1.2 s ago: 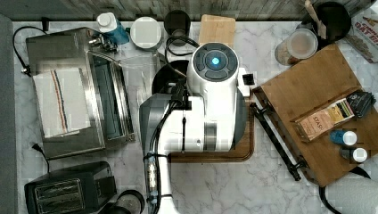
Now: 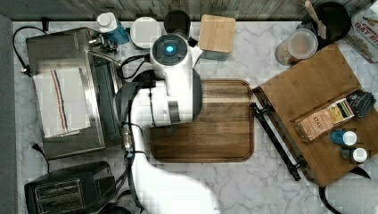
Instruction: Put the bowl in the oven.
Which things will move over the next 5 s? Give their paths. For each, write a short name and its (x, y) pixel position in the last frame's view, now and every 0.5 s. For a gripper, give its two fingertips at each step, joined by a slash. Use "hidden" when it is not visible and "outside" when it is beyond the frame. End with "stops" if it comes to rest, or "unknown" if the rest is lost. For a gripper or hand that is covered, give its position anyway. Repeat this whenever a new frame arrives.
black bowl: (151, 90) hidden hidden hidden hidden hidden (89, 105) stops
gripper: (180, 89)/(175, 90) (144, 98)/(139, 100) (119, 101)/(114, 102) (117, 94)/(112, 95) (116, 92)/(112, 92) (121, 93)/(105, 95) (140, 94)/(116, 95) (160, 79)/(135, 76) (166, 78)/(142, 74) (163, 77)/(138, 74) (162, 78)/(137, 75)

